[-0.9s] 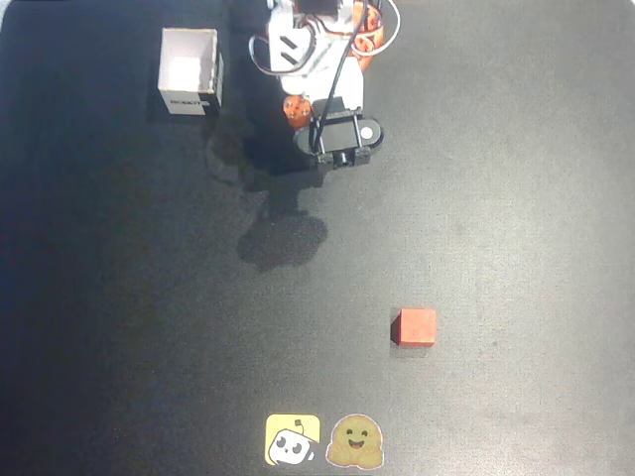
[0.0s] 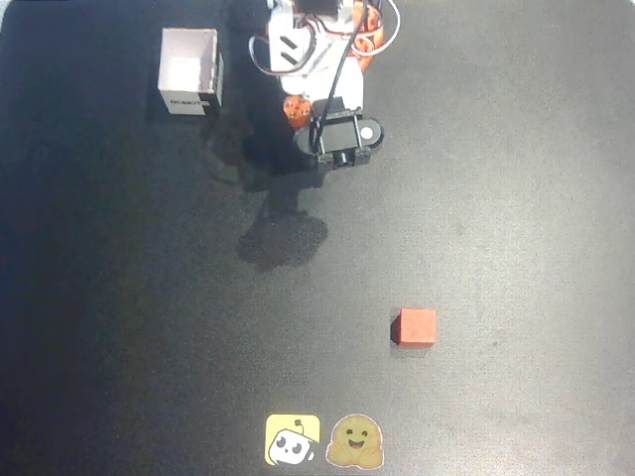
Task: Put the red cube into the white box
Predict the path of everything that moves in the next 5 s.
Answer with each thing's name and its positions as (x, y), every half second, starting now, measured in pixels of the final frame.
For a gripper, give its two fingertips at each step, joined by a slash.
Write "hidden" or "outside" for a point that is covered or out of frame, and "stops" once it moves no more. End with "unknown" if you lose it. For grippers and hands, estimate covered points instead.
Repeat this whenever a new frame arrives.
gripper: (316, 176)/(316, 175) (316, 176)/(316, 175) (316, 176)/(316, 175) (316, 176)/(316, 175) (316, 176)/(316, 175) (316, 176)/(316, 175) (316, 176)/(316, 175) (319, 173)/(319, 173) (367, 208)/(365, 199) (417, 276)/(412, 238) (441, 325)/(439, 287)

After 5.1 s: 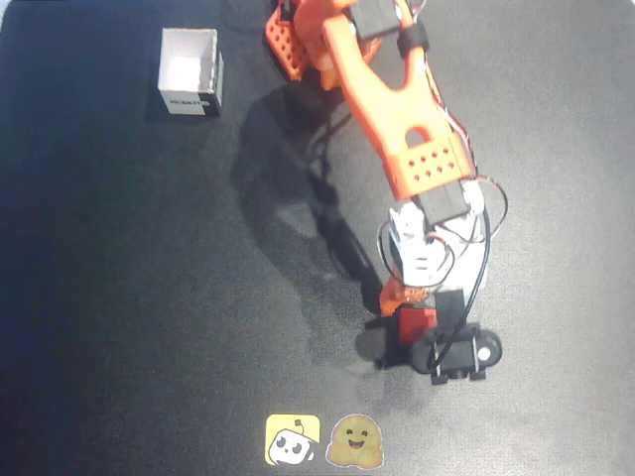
red cube: (417, 327) (419, 326) (415, 326) (282, 234) (232, 152) (204, 74) (192, 47) (191, 55) (191, 62) stops
gripper: (445, 332)/(444, 294) (446, 350)/(447, 322) (430, 355)/(435, 337) (288, 267)/(304, 256) (164, 105)/(186, 100) (161, 54)/(182, 52) (166, 52)/(197, 49) (139, 62)/(142, 61) (234, 217)/(234, 216) (305, 200)/(305, 200) (309, 188)/(309, 188)

